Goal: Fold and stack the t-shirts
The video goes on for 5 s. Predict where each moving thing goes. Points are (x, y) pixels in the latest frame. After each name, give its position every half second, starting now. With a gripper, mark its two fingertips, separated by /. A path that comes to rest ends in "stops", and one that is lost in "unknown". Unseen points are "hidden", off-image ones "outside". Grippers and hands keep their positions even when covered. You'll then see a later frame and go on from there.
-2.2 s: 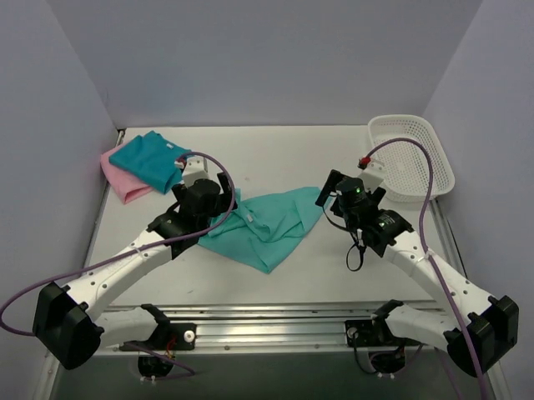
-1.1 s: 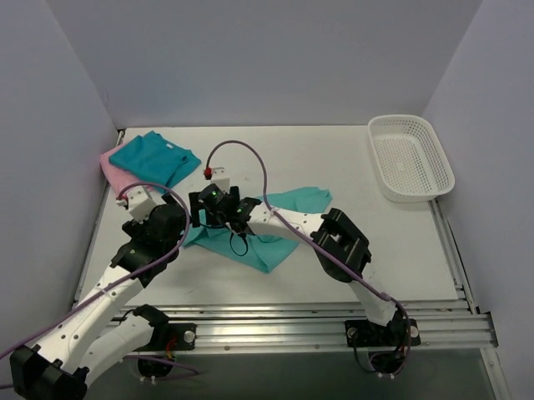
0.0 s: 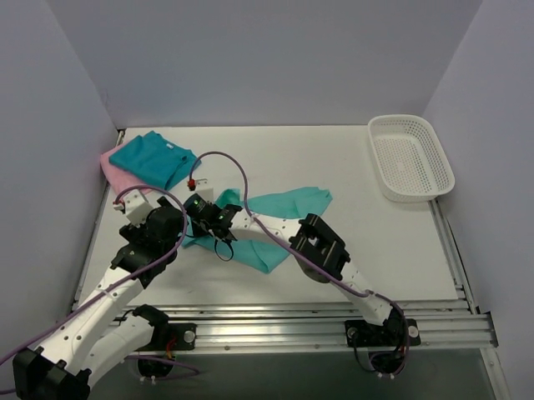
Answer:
light turquoise t-shirt: (260, 224) (260, 224) (260, 224) (260, 224) (260, 224) (264, 221) (266, 219) (267, 218) (266, 218) (265, 215) (271, 207)
left gripper: (123, 231)/(164, 198) (122, 230)/(163, 199) (119, 233)/(161, 201) (117, 236)/(159, 203) (117, 235)/(158, 202) (119, 235)/(159, 203) (120, 235)/(161, 202) (121, 234)/(162, 202) (122, 234)/(163, 201) (134, 229)/(176, 201) (164, 217)/(206, 199)
right gripper: (194, 223)/(210, 217) (190, 229)/(222, 219) (188, 227)/(217, 220) (183, 245)/(214, 238) (179, 254)/(211, 245) (188, 235)/(219, 230) (196, 226)/(214, 222) (200, 223)/(208, 220) (204, 211)/(209, 210) (219, 176)/(224, 175) (260, 146)/(265, 145)

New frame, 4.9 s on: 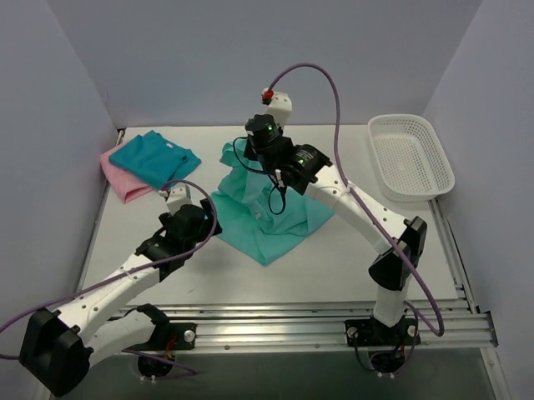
light turquoise t-shirt: (267, 208) (279, 203) (279, 204) (279, 204) (280, 202) (283, 199) (309, 198) (284, 247) (271, 251) (274, 214) (278, 210)
left gripper: (163, 217)/(206, 200) (168, 218)/(208, 198) (178, 220)/(215, 207) (190, 216)/(216, 207) (205, 208)/(211, 205) (191, 199)/(196, 197) (130, 179)/(135, 177) (148, 184)/(153, 183) (196, 176)/(202, 174) (194, 147)/(210, 145) (148, 130)/(195, 128)
right gripper: (246, 151)/(251, 149) (290, 137)/(295, 135) (290, 144)/(295, 142) (291, 144)/(296, 143) (295, 143)/(300, 141) (316, 143)/(321, 141) (414, 146)/(419, 142) (385, 136)/(390, 133) (304, 157)/(313, 157) (295, 128)/(330, 138) (299, 119)/(342, 130)

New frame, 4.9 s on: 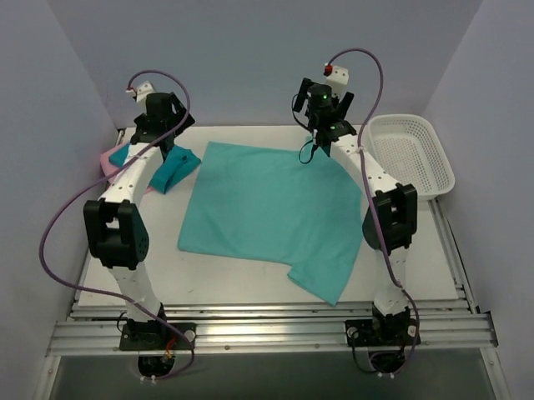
left gripper: (145, 121)/(193, 121) (168, 202)/(209, 182) (167, 226)/(206, 210) (168, 227)/(209, 211) (169, 226)/(208, 210) (168, 227)/(208, 212) (168, 227)/(207, 211) (168, 229)/(207, 213) (168, 229)/(207, 213) (154, 241)/(192, 220) (172, 255)/(202, 243)
right gripper: (297, 109)/(339, 120) (319, 197)/(364, 209) (338, 239)/(379, 253) (310, 235)/(348, 252) (306, 268)/(335, 280) (307, 305)/(329, 311) (303, 288)/(328, 300) (302, 280)/(326, 293) (313, 281)/(320, 285) (314, 281)/(320, 284) (312, 276)/(318, 280)

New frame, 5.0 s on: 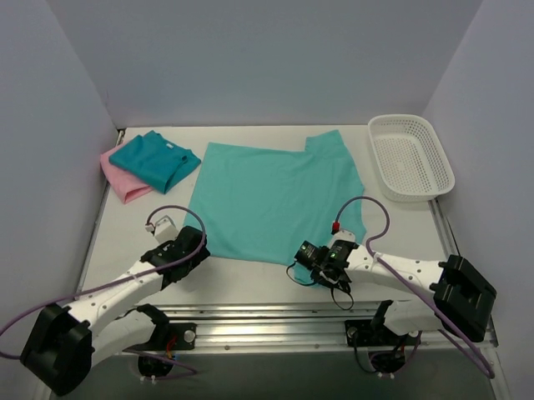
light turquoise t-shirt: (279, 208) (279, 208) (280, 208) (280, 208) (281, 206) (280, 200) (281, 194) (279, 191) stops
left gripper: (174, 257)/(204, 245) (185, 251)/(209, 240) (201, 247)/(213, 240) (205, 247)/(211, 244) (200, 235)/(206, 232) (199, 220)/(205, 217) (197, 208)/(203, 206) (195, 202)/(201, 199) (194, 199)/(204, 194) (177, 188)/(207, 178) (162, 173)/(200, 166)
right gripper: (312, 276)/(318, 279) (316, 274)/(322, 278) (322, 272)/(328, 276) (327, 271)/(333, 274) (327, 263)/(333, 266) (315, 235)/(321, 238) (307, 216)/(313, 218) (316, 203)/(322, 206) (312, 199)/(321, 203) (315, 196)/(344, 207) (317, 211)/(335, 216)

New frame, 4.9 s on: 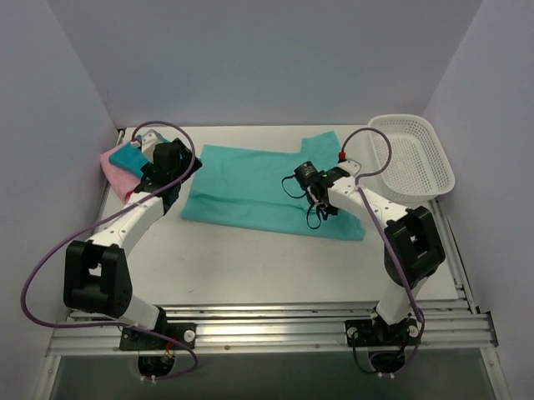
left gripper: (162, 171)/(199, 164) (163, 181)/(201, 175) (164, 183)/(202, 177) (164, 188)/(202, 182) (164, 188)/(203, 182) (168, 188)/(208, 182) (171, 188)/(212, 182) (173, 188)/(214, 182) (173, 186)/(214, 181) (178, 167)/(214, 160) (184, 168)/(218, 160)
right gripper: (315, 208)/(336, 214) (319, 219)/(326, 221) (313, 205)/(320, 207) (313, 184)/(322, 187) (317, 156)/(335, 165) (322, 155)/(348, 171) (324, 183)/(345, 195) (305, 188)/(324, 199) (299, 178)/(322, 192) (316, 124)/(343, 140) (318, 128)/(344, 145)

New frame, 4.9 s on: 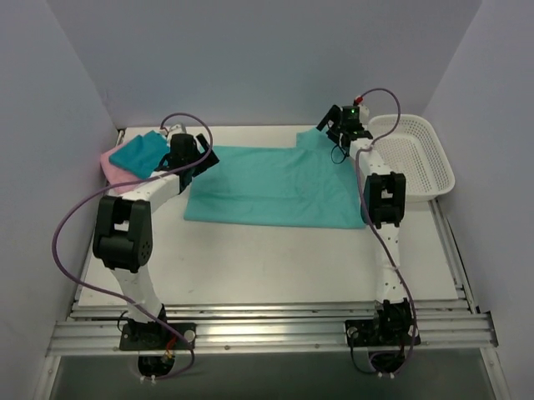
left gripper: (184, 168)/(218, 160) (185, 168)/(219, 162) (186, 168)/(220, 160) (181, 173)/(215, 167) (178, 172)/(209, 165) (177, 166)/(204, 156) (184, 158)/(208, 145) (190, 152)/(209, 138) (195, 152)/(207, 142) (200, 151)/(206, 146) (202, 151)/(207, 147)
right gripper: (319, 128)/(345, 145) (315, 124)/(337, 141) (310, 122)/(328, 138) (309, 130)/(320, 140) (309, 136)/(316, 141) (309, 139)/(314, 142) (310, 142)/(314, 146) stops

